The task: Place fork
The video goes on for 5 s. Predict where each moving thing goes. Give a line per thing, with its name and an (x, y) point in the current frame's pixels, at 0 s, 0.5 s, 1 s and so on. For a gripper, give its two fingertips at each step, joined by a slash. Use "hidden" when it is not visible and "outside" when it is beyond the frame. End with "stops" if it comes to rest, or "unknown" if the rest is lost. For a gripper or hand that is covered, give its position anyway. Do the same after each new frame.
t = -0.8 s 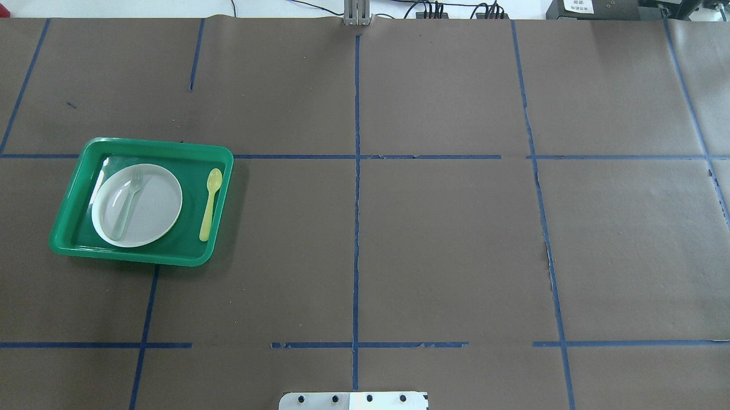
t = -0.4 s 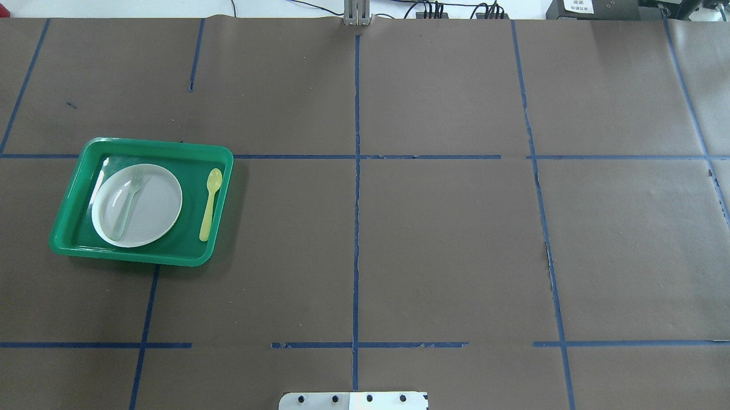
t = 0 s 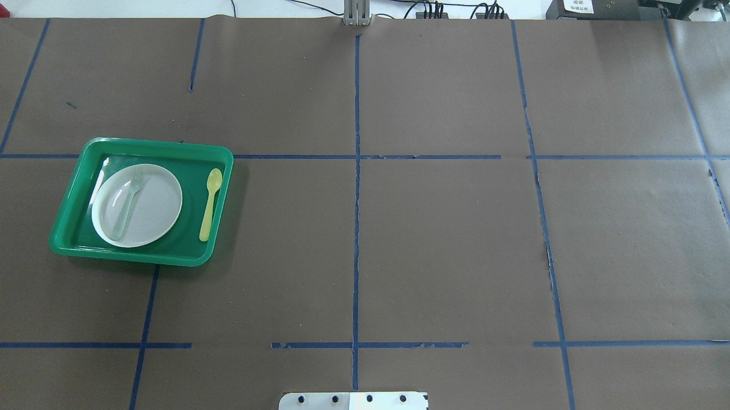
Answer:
pale green plastic fork: (128, 204) (128, 204) (128, 204) (128, 204) (128, 204) (128, 204) (126, 204) (120, 205) (110, 203) (89, 197) (79, 196)
robot's left gripper: outside (10, 145)/(55, 152) (94, 174)/(137, 178) (106, 190)/(146, 193) (110, 198)/(146, 201) (114, 202)/(145, 205) (123, 204)/(141, 206) (128, 203)/(135, 204) (106, 199)/(113, 200) (84, 194)/(91, 195) (77, 195)/(84, 196)

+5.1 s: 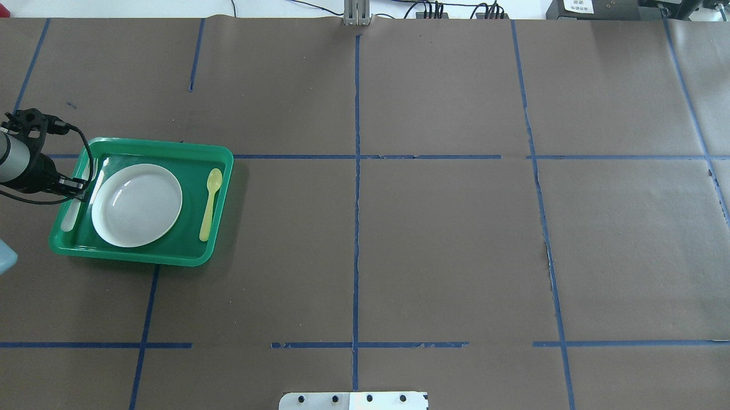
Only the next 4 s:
robot's left gripper: (76, 195)/(84, 196) (57, 184)/(91, 190) (10, 146)/(51, 158) outside outside outside outside stops

